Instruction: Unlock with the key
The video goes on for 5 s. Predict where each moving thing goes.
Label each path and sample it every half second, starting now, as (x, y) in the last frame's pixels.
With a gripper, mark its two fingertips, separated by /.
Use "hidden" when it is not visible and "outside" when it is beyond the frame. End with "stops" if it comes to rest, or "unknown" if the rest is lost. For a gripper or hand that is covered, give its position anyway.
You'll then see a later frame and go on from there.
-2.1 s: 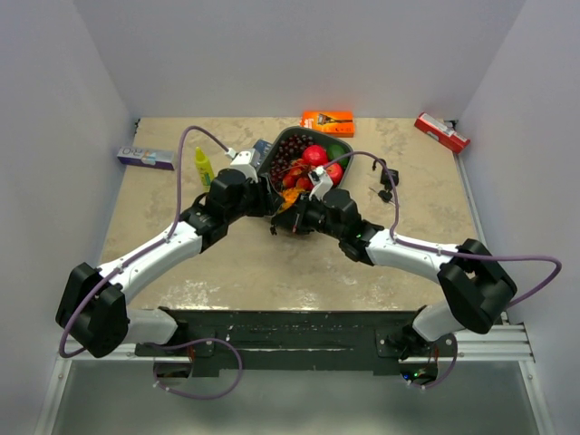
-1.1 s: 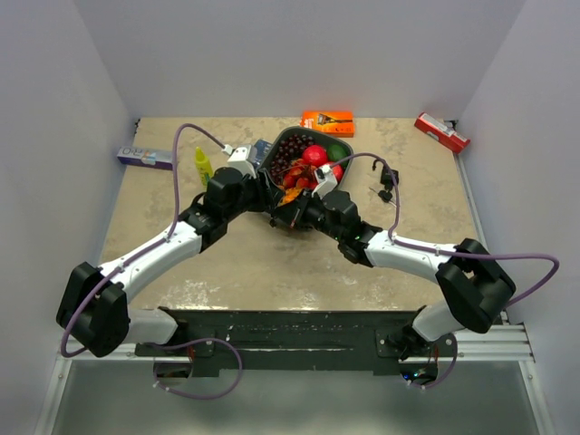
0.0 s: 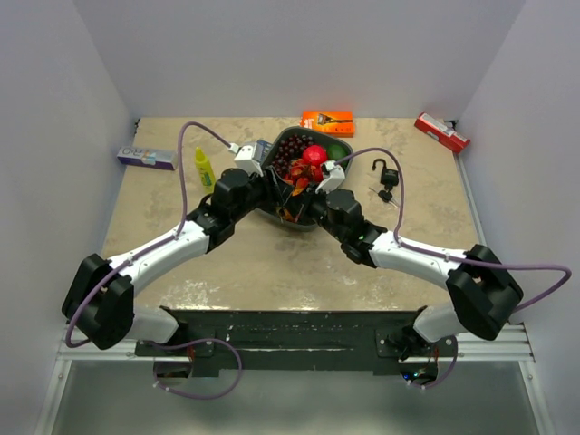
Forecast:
orange padlock: (288, 190) (290, 193) (292, 203) (291, 205) (291, 207) (291, 208) (291, 207) (291, 206) (294, 203) (298, 200) (300, 197)
bunch of black-headed keys: (282, 214) (285, 215) (284, 227) (282, 229) (281, 233) (282, 235) (282, 234) (283, 233) (286, 230) (291, 228) (292, 226)
robot's left gripper: (281, 188)/(294, 189) (284, 188)/(297, 189) (284, 201)/(297, 202) (285, 208)/(298, 209) (284, 212)/(296, 213) (284, 212)/(297, 213) (284, 212)/(297, 213) (284, 211)/(297, 213) (288, 206)/(300, 207) (292, 201)/(304, 204) (295, 202)/(308, 204)
robot's right gripper: (285, 199)/(285, 199) (288, 198)/(288, 198) (287, 213)/(289, 213) (289, 219)/(296, 219) (284, 227)/(290, 227) (282, 232)/(286, 232) (281, 233)/(284, 233) (283, 231)/(283, 231) (287, 225)/(287, 225) (291, 220)/(291, 220) (295, 219)/(295, 219)

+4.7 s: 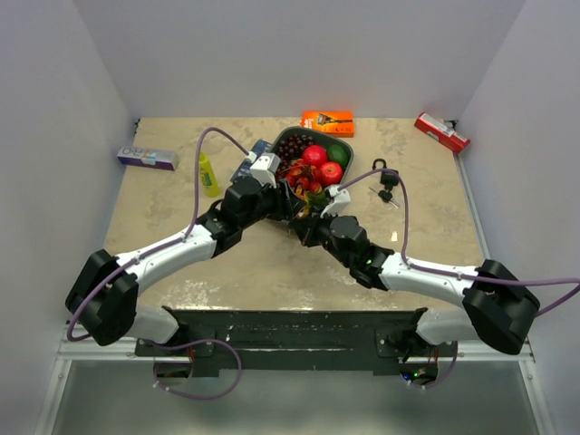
orange padlock: (299, 198) (301, 195) (303, 192) (306, 188) (309, 184) (311, 179) (307, 190) (306, 213) (299, 231) (297, 232) (295, 226)
bunch of black-headed keys: (291, 227) (293, 225) (295, 223) (298, 219) (301, 215) (302, 213) (302, 220) (299, 244) (289, 250) (287, 251) (281, 252)
robot's left gripper: (293, 202)/(306, 204) (296, 200)/(309, 203) (298, 199)/(311, 202) (299, 197)/(312, 200) (305, 188)/(317, 192) (311, 185)/(321, 192) (307, 191)/(317, 197) (306, 216)/(313, 224) (301, 232)/(303, 244) (300, 231)/(301, 243) (296, 225)/(300, 236)
robot's right gripper: (293, 220)/(293, 220) (296, 217)/(296, 217) (297, 215)/(297, 215) (299, 212)/(299, 212) (304, 204)/(304, 204) (308, 201)/(308, 201) (307, 207)/(313, 204) (309, 202)/(323, 189) (299, 230)/(303, 212) (303, 234)/(304, 224) (303, 224)/(304, 224)

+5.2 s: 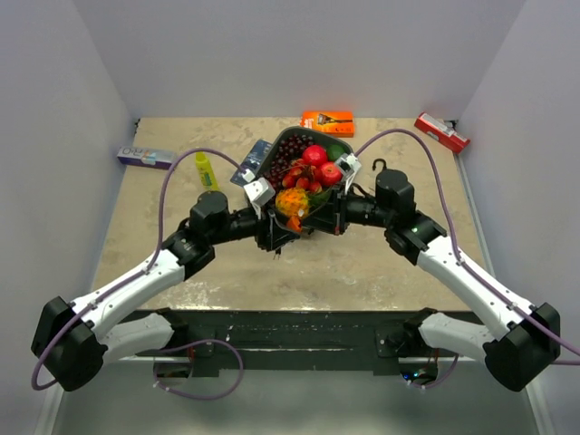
orange padlock: (294, 223) (295, 235) (284, 273) (284, 272) (285, 262) (280, 263) (279, 276) (282, 276) (280, 276) (281, 274) (286, 270)
bunch of black-headed keys: (277, 252) hidden (270, 296) (270, 297) (276, 288) (272, 289) (266, 303) (269, 302) (267, 301) (265, 302) (273, 294)
robot's left gripper: (293, 221)/(300, 233) (289, 234)/(300, 243) (275, 272)/(288, 277) (276, 273)/(289, 276) (277, 263)/(290, 265) (270, 261)/(284, 264) (272, 274)/(282, 280) (277, 277)/(285, 283) (275, 276)/(283, 282) (272, 274)/(282, 280) (277, 267)/(289, 273)
robot's right gripper: (303, 220)/(303, 220) (304, 230)/(304, 230) (305, 243)/(318, 242) (306, 246)/(320, 243) (307, 249)/(322, 247) (299, 253)/(314, 249) (287, 255)/(298, 244) (284, 268)/(291, 258) (286, 267)/(289, 263) (288, 265)/(289, 265) (294, 255)/(295, 255)

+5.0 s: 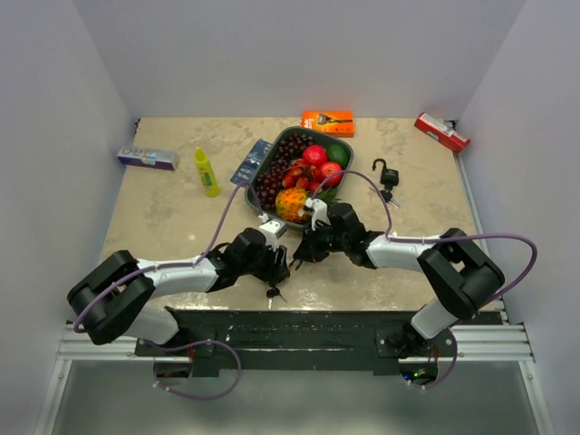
bunch of black-headed keys: (274, 294) (285, 291) (285, 291) (285, 291) (285, 291) (290, 295) (326, 277) (341, 249) (341, 230) (350, 221) (354, 212)
robot's left gripper: (277, 267)/(290, 273) (270, 251)/(293, 264) (251, 226)/(275, 241) (244, 222)/(270, 237) (242, 223)/(268, 238) (241, 223)/(267, 237) (240, 224)/(266, 239) (241, 225)/(267, 240) (241, 226)/(267, 241) (242, 228)/(268, 243) (243, 230)/(268, 245)
robot's right gripper: (295, 255)/(296, 255) (298, 258)/(310, 251) (280, 272)/(298, 270) (280, 277)/(301, 277) (272, 272)/(294, 270) (283, 273)/(301, 270) (329, 255)/(347, 256) (338, 227)/(355, 227) (340, 210)/(356, 207) (348, 203)/(363, 198) (346, 194)/(360, 187)

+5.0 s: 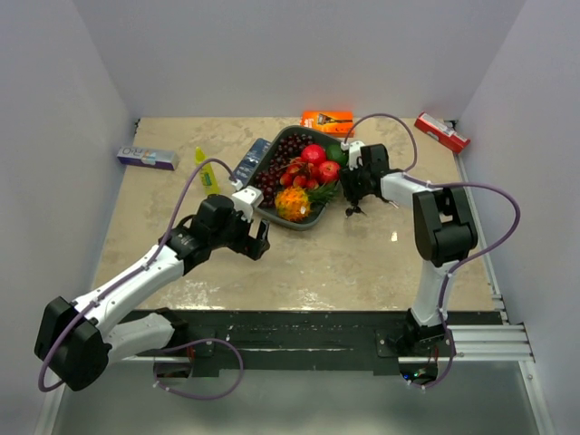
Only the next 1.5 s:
robot's left gripper: (243, 231)/(268, 245) (240, 226)/(266, 241) (182, 198)/(215, 198) (170, 194)/(204, 192)
robot's right gripper: (346, 193)/(361, 186) (343, 189)/(368, 181) (362, 165)/(392, 163) (374, 182)/(406, 180)

